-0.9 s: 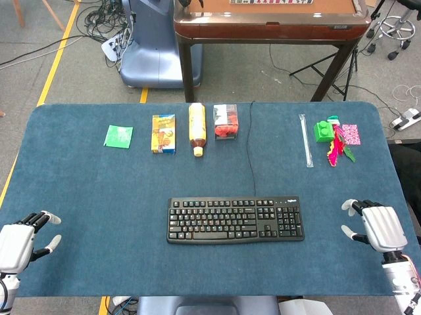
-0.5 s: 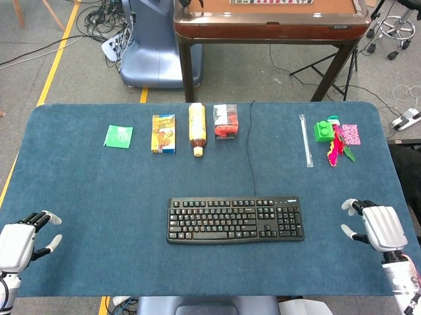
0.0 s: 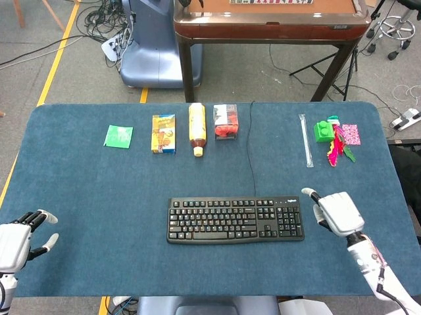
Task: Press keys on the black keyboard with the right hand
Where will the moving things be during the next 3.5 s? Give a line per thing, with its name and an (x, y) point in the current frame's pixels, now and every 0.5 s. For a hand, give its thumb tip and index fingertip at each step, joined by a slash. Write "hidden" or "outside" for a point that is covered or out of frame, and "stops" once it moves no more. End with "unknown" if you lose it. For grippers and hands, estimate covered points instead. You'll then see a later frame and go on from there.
left robot hand: (57, 235)/(56, 221) (55, 234)/(55, 220) (53, 233)/(51, 219) (50, 233)/(49, 219) (49, 233)/(48, 220) (50, 234)/(49, 220) (56, 236)/(56, 221) (62, 238)/(62, 221)
right robot hand: (316, 207)/(303, 191) (274, 208)/(260, 193) (254, 217)/(239, 205) (248, 220)/(234, 212) (245, 222)/(232, 215) (255, 219)/(240, 209) (285, 217)/(271, 202) (316, 219)/(304, 201)

